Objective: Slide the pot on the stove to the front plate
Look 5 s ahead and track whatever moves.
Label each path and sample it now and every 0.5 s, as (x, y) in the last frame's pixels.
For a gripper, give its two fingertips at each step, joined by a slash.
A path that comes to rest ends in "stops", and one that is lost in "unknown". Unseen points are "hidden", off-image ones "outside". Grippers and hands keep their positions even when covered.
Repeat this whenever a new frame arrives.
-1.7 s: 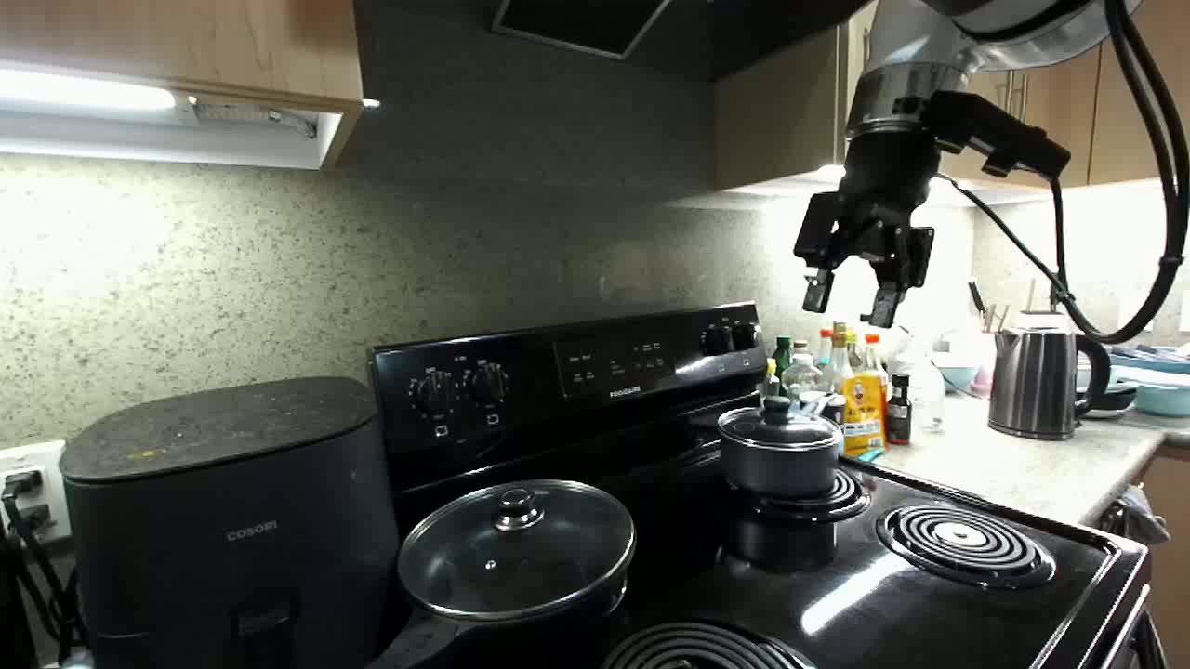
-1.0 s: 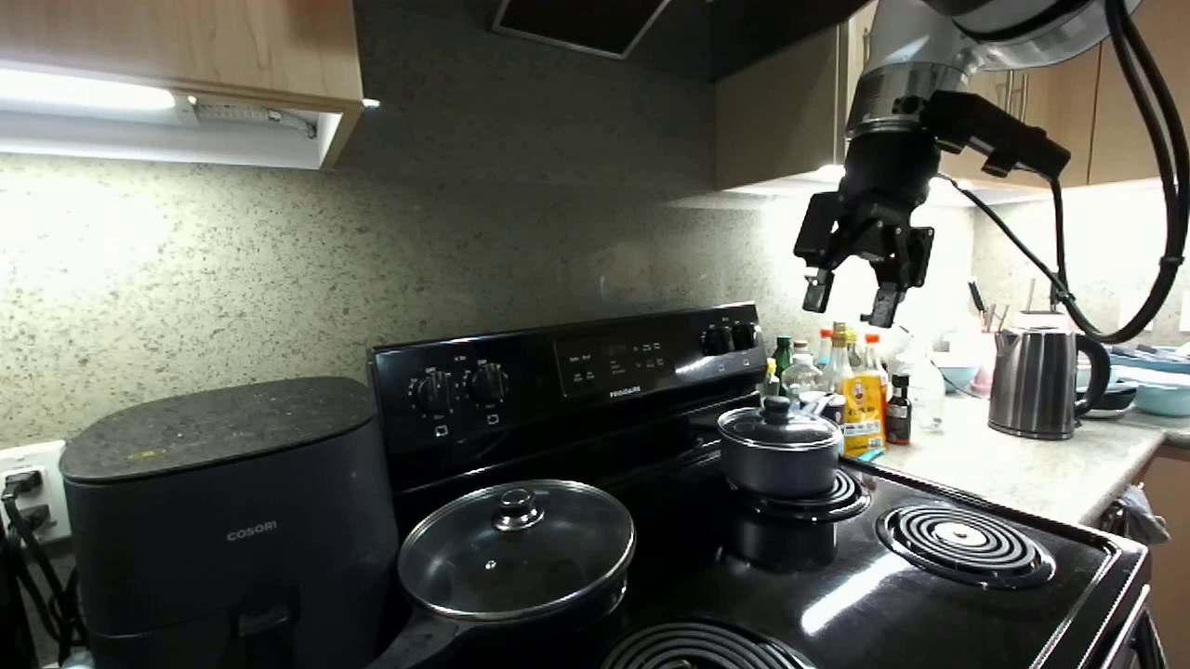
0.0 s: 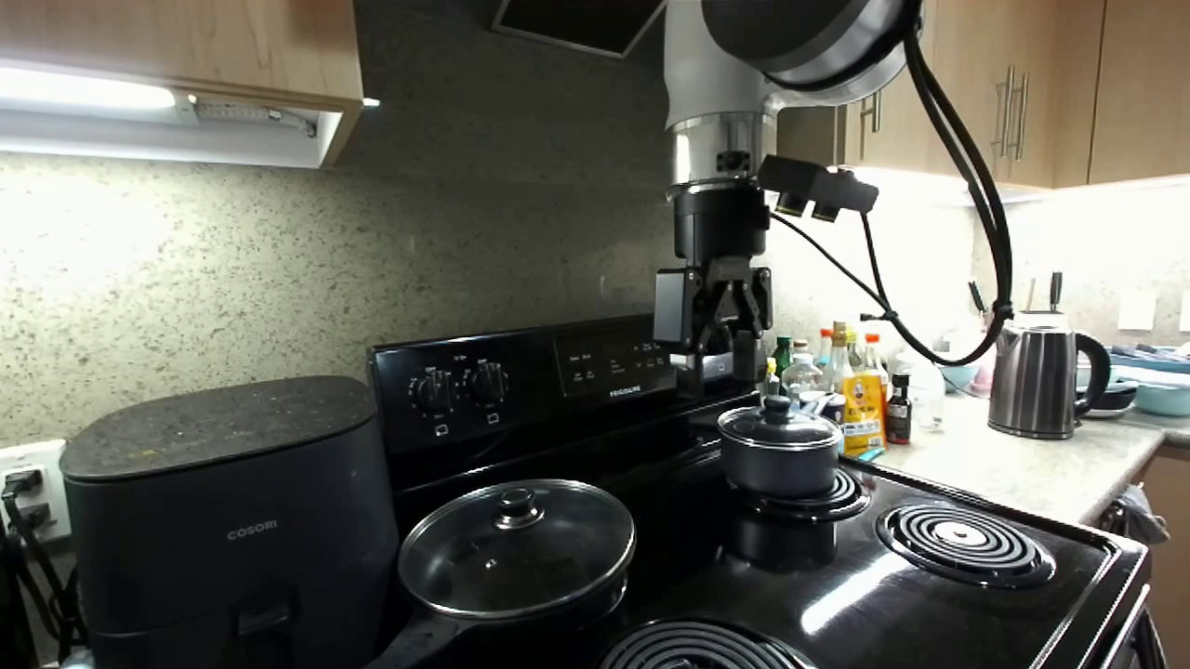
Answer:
gripper: (745, 379)/(693, 397) (739, 392)/(686, 412) (663, 476)/(591, 513) (654, 475)/(581, 510) (687, 430)/(616, 452) (729, 392)/(662, 410) (743, 389)/(675, 404) (829, 368)/(761, 376) (847, 371)/(777, 377) (842, 374)/(773, 380) (842, 369)/(780, 373)

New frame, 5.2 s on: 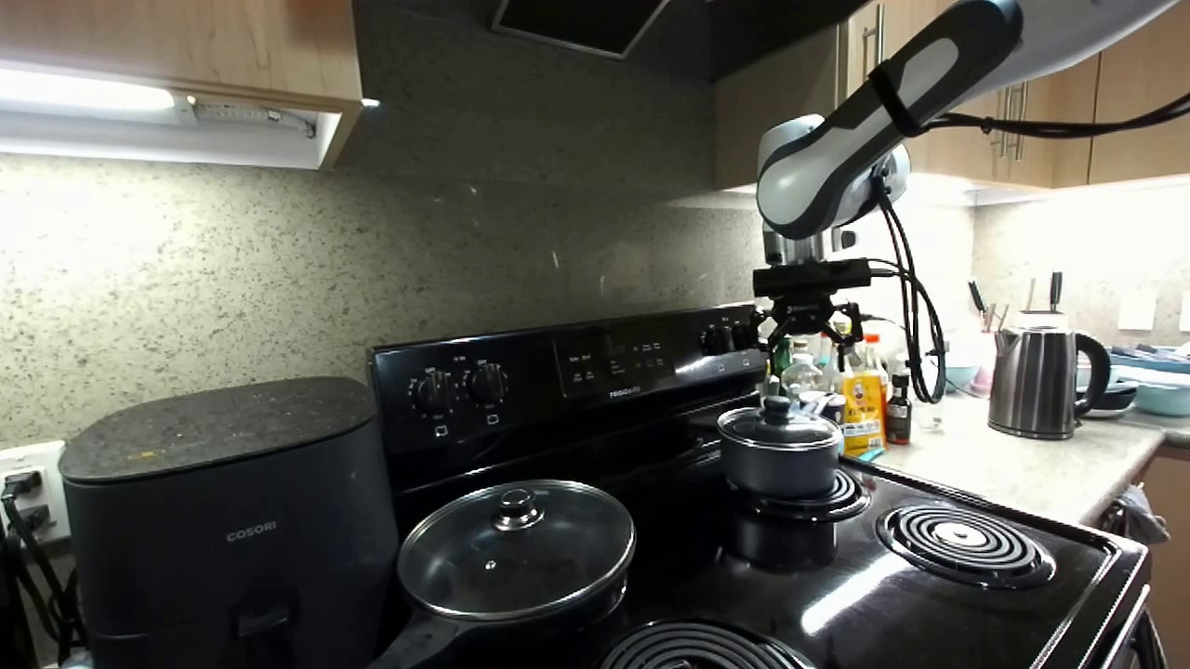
gripper: (839, 370)/(777, 373) (838, 368)/(777, 371) (846, 355)/(790, 358) (854, 353)/(800, 356) (844, 376)/(791, 379) (821, 398)/(773, 399) (834, 403)/(785, 407) (836, 408)/(787, 410) (841, 418)/(793, 418) (850, 408)/(803, 406) (849, 424)/(802, 421)

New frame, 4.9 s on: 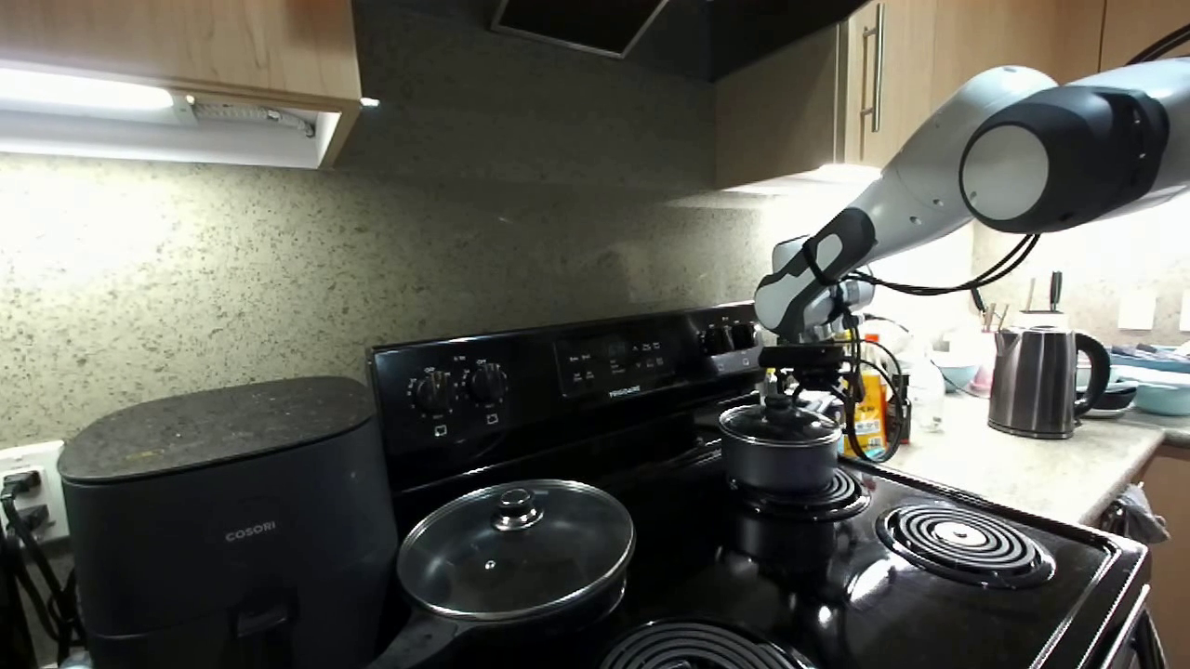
small grey pot with glass lid: (781, 448) (781, 448) (779, 446) (792, 455) (794, 461) (807, 467) (834, 478) (844, 484) (843, 490) (851, 491) (904, 504)
gripper: (850, 422)/(803, 418) (836, 433)/(807, 431) (820, 428)/(814, 428) (827, 430)/(827, 430) (828, 453)/(828, 453) (846, 462)/(845, 462) (876, 468)/(875, 468) (885, 470)/(885, 470) (871, 486)/(870, 486) (905, 501)/(905, 501) (979, 515)/(978, 515)

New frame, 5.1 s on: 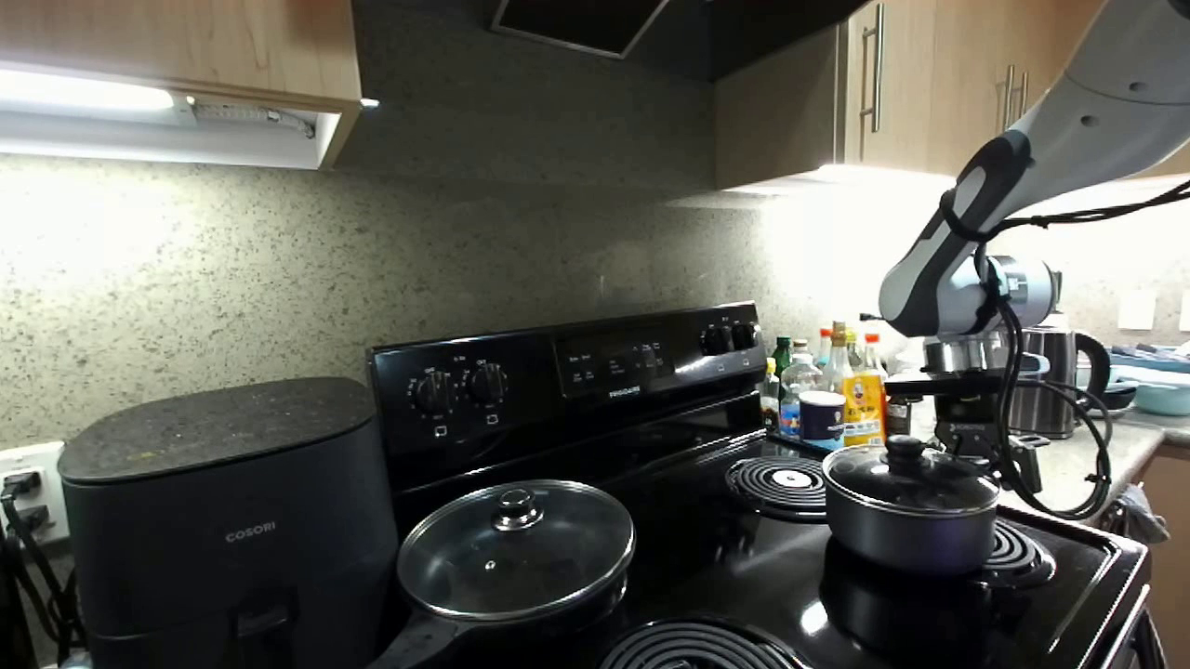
small grey pot with glass lid: (911, 505) (929, 505) (948, 504) (943, 504) (931, 505) stops
gripper: (983, 516)/(983, 516) (1038, 522)/(1037, 522) (1055, 523)/(1053, 522) (1036, 502)/(1007, 496) (977, 455)/(918, 441) (940, 436)/(874, 424) (883, 411)/(819, 411) (855, 409)/(794, 417) (835, 412)/(774, 421) (802, 426)/(743, 441) (803, 425)/(744, 439)

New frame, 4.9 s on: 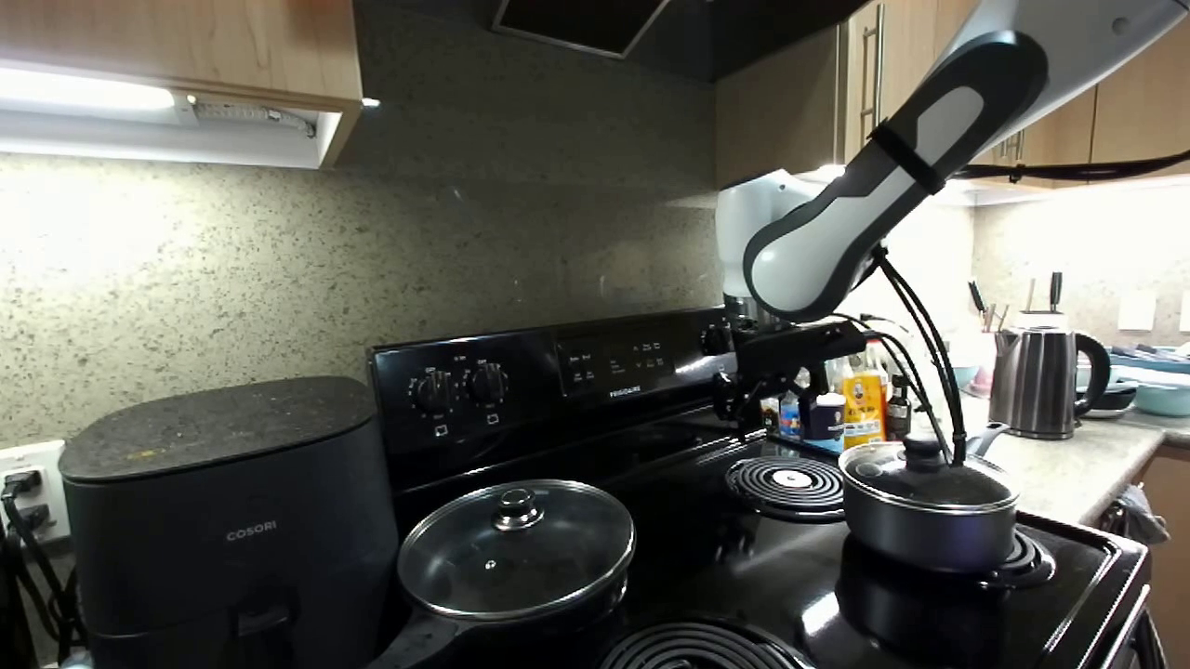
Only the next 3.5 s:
small grey pot with glass lid: (930, 505) (930, 505) (933, 506) (954, 510) (965, 511) (968, 514) (979, 516) (986, 517)
gripper: (803, 424)/(744, 439) (811, 446)/(753, 461) (820, 483)/(762, 494) (859, 482)/(795, 494) (869, 475)/(803, 484) (866, 486)/(798, 491) (871, 494)/(803, 497) (874, 495)/(806, 497)

